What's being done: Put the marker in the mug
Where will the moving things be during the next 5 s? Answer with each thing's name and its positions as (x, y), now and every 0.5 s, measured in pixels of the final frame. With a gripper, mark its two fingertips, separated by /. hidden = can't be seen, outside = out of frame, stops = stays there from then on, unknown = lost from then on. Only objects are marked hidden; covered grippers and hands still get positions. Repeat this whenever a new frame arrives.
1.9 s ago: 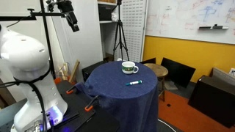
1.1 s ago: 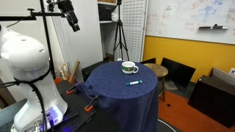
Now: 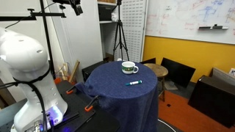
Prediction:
gripper: (82, 14)/(79, 15) (86, 3)/(83, 6) (102, 2)/(97, 5) (118, 6)/(110, 7) (130, 16)/(121, 16) (135, 30)/(127, 28) (136, 38)/(127, 35) (136, 40)/(127, 37) (138, 54)/(131, 49) (138, 63)/(132, 57) (139, 69)/(133, 63)

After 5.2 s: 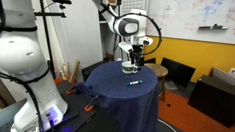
green and white marker: (134, 83) (134, 83) (134, 83) (134, 83) (134, 83) (134, 83) (134, 83) (134, 83) (133, 82) (133, 81) (133, 77)
gripper: (139, 70)/(133, 65) (139, 73)/(134, 67) (140, 76)/(135, 70) (141, 79)/(136, 73) (139, 81)/(134, 75) (138, 82)/(134, 76) (138, 83)/(134, 77) (137, 84)/(134, 78) (136, 84)/(134, 80) (136, 83)/(135, 81) (136, 78)/(135, 76)

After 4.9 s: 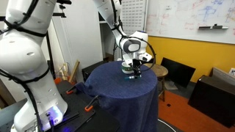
green and white marker: (133, 77) (135, 71) (136, 66) (134, 62) (133, 59) (134, 59) (132, 61) (129, 66) stops
gripper: (136, 79)/(135, 77) (138, 72)/(137, 71) (139, 66)/(138, 65) (137, 62)/(136, 61) (136, 59)/(135, 58) (136, 58)/(135, 58) (136, 58)/(134, 58) (137, 59)/(132, 58) (137, 58)/(131, 56) (137, 57)/(132, 55) (140, 54)/(133, 52)

